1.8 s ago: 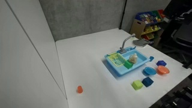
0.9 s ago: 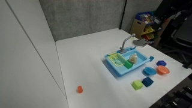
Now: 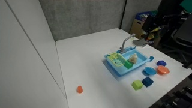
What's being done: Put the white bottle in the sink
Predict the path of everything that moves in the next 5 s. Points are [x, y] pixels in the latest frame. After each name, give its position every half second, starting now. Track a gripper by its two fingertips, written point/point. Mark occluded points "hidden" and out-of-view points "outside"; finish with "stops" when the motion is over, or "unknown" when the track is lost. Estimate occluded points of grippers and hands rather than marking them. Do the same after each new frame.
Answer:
white bottle: [133, 59] [133, 59] [133, 59] [133, 59] [133, 59] [133, 59] [133, 59] [133, 58] [132, 53] [135, 48] [138, 46]
gripper: [161, 36]/[145, 39] [154, 40]/[141, 42] [152, 43]/[141, 44] [152, 44]/[140, 46] [146, 49]/[136, 51] [141, 52]/[132, 54] [138, 54]/[130, 57] [135, 57]/[131, 59] [134, 51]/[131, 52] [136, 45]/[133, 45] [141, 44]/[138, 44]

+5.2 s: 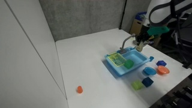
white bottle: [140, 47] [139, 49] [137, 53] [136, 56] [136, 58] [137, 60] stops
gripper: [141, 45]/[138, 45] [140, 47]/[137, 48] [138, 52]/[135, 52] [137, 54]/[134, 54] [138, 57]/[135, 57] [138, 59]/[135, 59] [140, 57]/[133, 58] [139, 51]/[131, 52] [143, 45]/[133, 46] [151, 40]/[141, 41] [164, 34]/[153, 36]

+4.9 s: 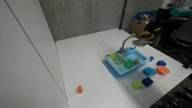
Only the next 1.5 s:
gripper: [160, 36]/[149, 38] [177, 27]/[166, 28] [191, 13]/[178, 14] [191, 11]/[179, 13]

